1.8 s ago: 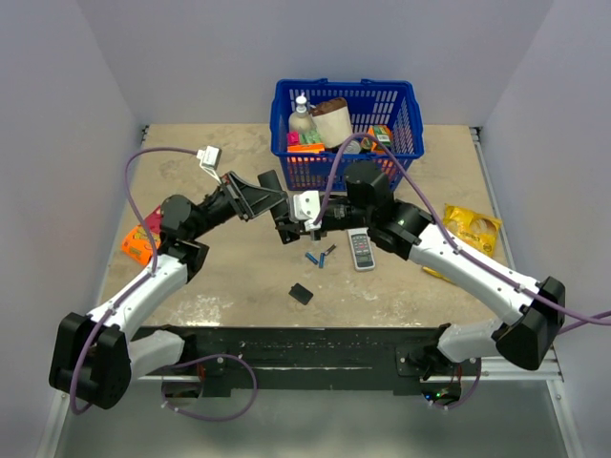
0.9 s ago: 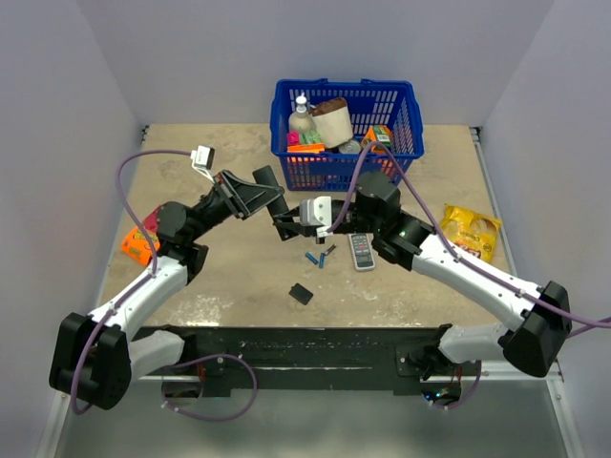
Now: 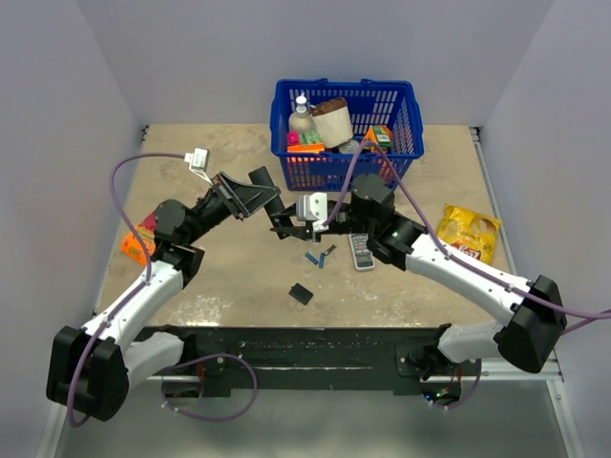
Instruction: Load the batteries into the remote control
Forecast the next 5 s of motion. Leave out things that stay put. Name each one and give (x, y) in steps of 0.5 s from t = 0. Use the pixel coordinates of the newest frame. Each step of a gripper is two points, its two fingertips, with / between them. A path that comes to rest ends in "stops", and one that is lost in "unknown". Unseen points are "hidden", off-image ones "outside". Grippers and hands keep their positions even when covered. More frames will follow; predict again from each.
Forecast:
black remote control: (270, 203) (267, 204) (266, 196) (264, 194) (257, 201) (250, 207) (252, 212) (253, 215) stops
black battery: (329, 250) (329, 250) (329, 250) (329, 250) (329, 250) (329, 250) (329, 250) hidden (318, 236) hidden hidden
robot's left gripper: (278, 188)/(278, 188) (275, 189)/(276, 189) (274, 183)/(275, 183) (272, 179)/(273, 179) (258, 179)/(261, 180) (252, 194)/(255, 194) (255, 199)/(258, 199) (256, 202)/(259, 202) stops
robot's right gripper: (271, 228)/(271, 217) (269, 232)/(269, 217) (265, 226)/(265, 222) (265, 231)/(265, 230) (284, 226)/(287, 214) (312, 230)/(320, 227) (326, 242)/(337, 244) (328, 251)/(336, 252) (326, 246)/(333, 248) (304, 220)/(315, 220) (306, 225)/(316, 223)

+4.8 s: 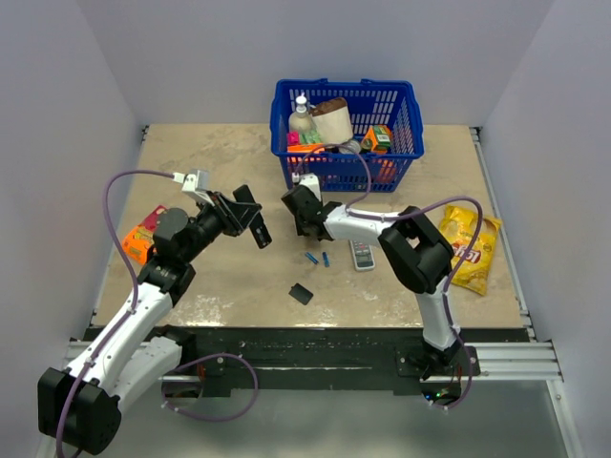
black battery: hidden (327, 244) hidden hidden hidden hidden hidden hidden (307, 229) (305, 224) (303, 218)
blue battery: (326, 259) (326, 259) (326, 259) (327, 259) (327, 259) (329, 260) (337, 264) (345, 266) (350, 268) stops
robot's right gripper: (305, 225)/(315, 223) (307, 218)/(318, 216) (319, 236)/(330, 237) (322, 237)/(335, 240) (324, 242)/(335, 245) (325, 245)/(330, 246) (324, 242)/(327, 241) (321, 248)/(328, 245) (322, 248)/(325, 247) (327, 247)/(328, 247) (300, 224)/(300, 223)

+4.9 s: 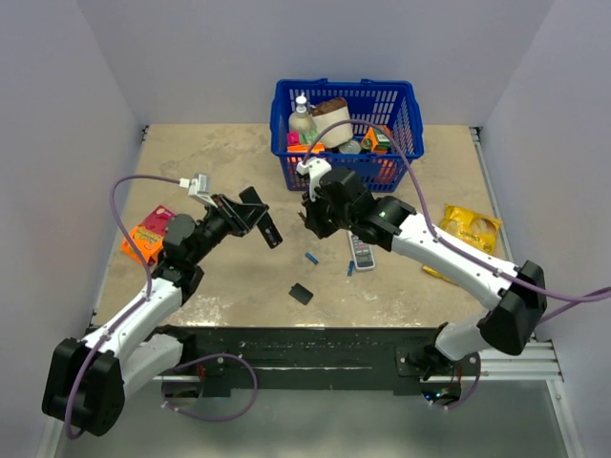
black battery: (303, 218) hidden hidden hidden hidden hidden hidden (334, 278) (345, 273) hidden hidden
black battery cover: (301, 294) (301, 294) (301, 294) (301, 294) (301, 294) (301, 294) (301, 294) (294, 303) stops
robot's left gripper: (264, 205)/(266, 205) (265, 199)/(267, 199) (268, 198)/(270, 198) (270, 201)/(272, 200) (271, 200)/(273, 200) (274, 202)/(276, 201) (275, 206)/(276, 205) (273, 209)/(275, 208) (261, 214)/(264, 213) stops
robot's right gripper: (307, 224)/(308, 223) (290, 235)/(291, 235) (289, 236)/(290, 236) (289, 238)/(290, 238) (291, 238)/(291, 237) (290, 237)/(291, 237) (288, 238)/(293, 236) (289, 236)/(295, 233) (326, 255)/(337, 250) (341, 270)/(352, 267) (345, 274)/(352, 273)

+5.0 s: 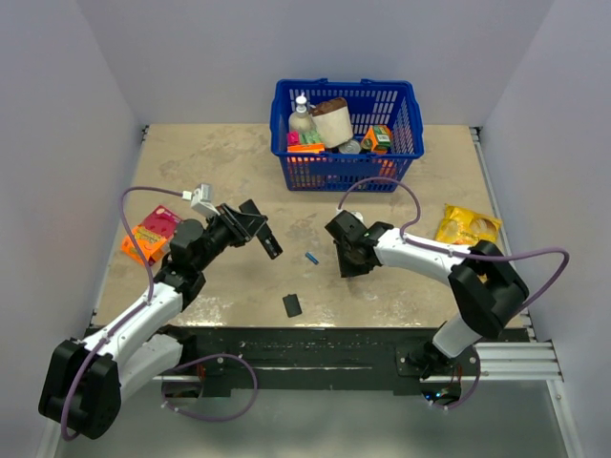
black remote control: (261, 229) (262, 229) (263, 229) (269, 231) (274, 232) (277, 231) (280, 231) (281, 232) stops
robot's left gripper: (262, 217)/(265, 216) (263, 218)/(265, 217) (264, 216)/(267, 215) (270, 219)/(273, 218) (278, 222)/(279, 221) (281, 220)/(282, 219) (283, 218)/(284, 217) (286, 220)/(287, 218) stops
robot's right gripper: (345, 274)/(352, 273) (346, 277)/(351, 276) (347, 277)/(350, 277) (345, 265)/(347, 265) (314, 240)/(316, 239) (305, 254)/(307, 253) stops

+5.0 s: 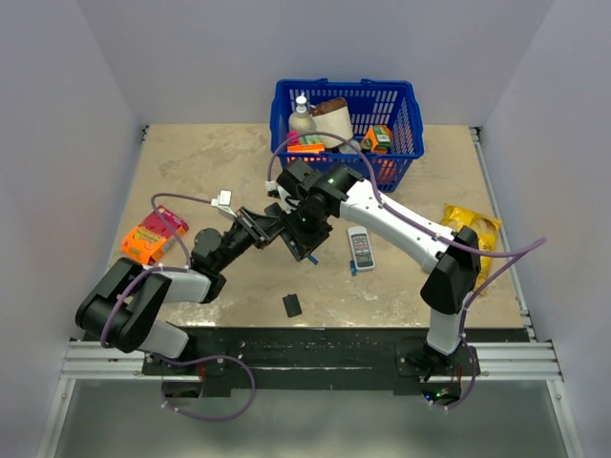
robot's right gripper: (302, 255)/(307, 252) (301, 251)/(310, 245) (295, 246)/(314, 231) (311, 230)/(325, 206) (310, 259)/(312, 231) (306, 255)/(305, 241) (305, 259)/(303, 246) (302, 257)/(300, 246) (300, 254)/(298, 245) (296, 250)/(295, 243) (290, 240)/(290, 234)

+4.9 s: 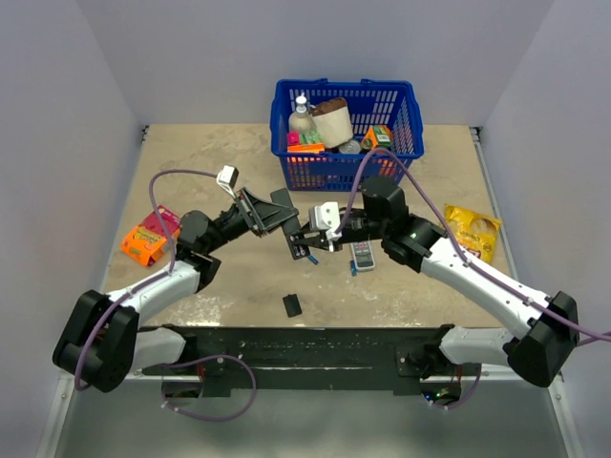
black remote control: (290, 224) (291, 225) (294, 227) (294, 226) (294, 226) (293, 224) (291, 221) (291, 219) (285, 217) (242, 215) (220, 231)
black battery: (299, 243) (299, 244) (302, 245) (302, 245) (301, 245) (300, 243) (300, 241) (300, 238) (294, 234) (252, 230) (230, 246)
robot's left gripper: (298, 211)/(297, 209) (298, 213)/(298, 212) (301, 214)/(301, 213) (301, 214)/(302, 213) (301, 214)/(301, 212) (301, 214)/(301, 212) (300, 209)/(300, 207) (299, 206)/(299, 204) (291, 204)/(293, 203) (240, 203)/(244, 202) (215, 221)/(219, 219)
robot's right gripper: (292, 241)/(292, 235) (291, 239)/(290, 232) (306, 248)/(305, 234) (310, 255)/(309, 243) (306, 255)/(305, 243) (304, 255)/(303, 244) (301, 250)/(300, 241) (298, 239)/(298, 235) (301, 235)/(304, 219) (296, 277)/(310, 261) (283, 321)/(303, 300)

